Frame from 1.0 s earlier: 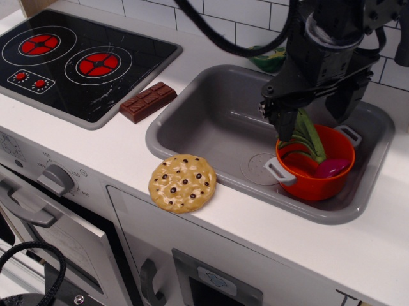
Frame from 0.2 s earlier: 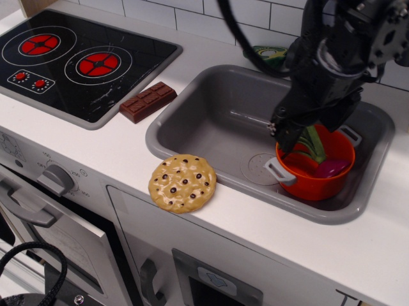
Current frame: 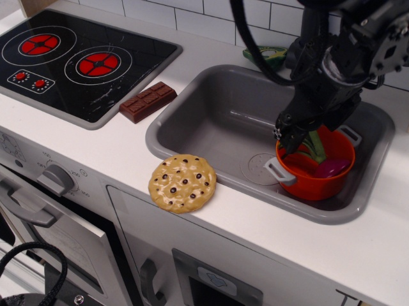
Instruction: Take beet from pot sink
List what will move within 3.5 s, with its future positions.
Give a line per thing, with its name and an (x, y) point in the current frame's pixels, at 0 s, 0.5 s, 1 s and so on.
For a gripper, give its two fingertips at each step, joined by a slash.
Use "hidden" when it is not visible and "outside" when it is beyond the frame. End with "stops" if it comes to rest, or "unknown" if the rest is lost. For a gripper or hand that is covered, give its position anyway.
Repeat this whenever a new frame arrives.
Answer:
purple toy beet with green leaves: (316, 147) (316, 147) (316, 147) (317, 125) (318, 103) (272, 79) (228, 76) (219, 87)
black robot gripper: (289, 153)/(332, 130) (304, 164)/(337, 142) (311, 168)/(331, 152) (314, 142)/(328, 130) (318, 115)/(326, 109) (274, 91)/(282, 86) (229, 89)/(236, 83) (220, 102)/(228, 95)

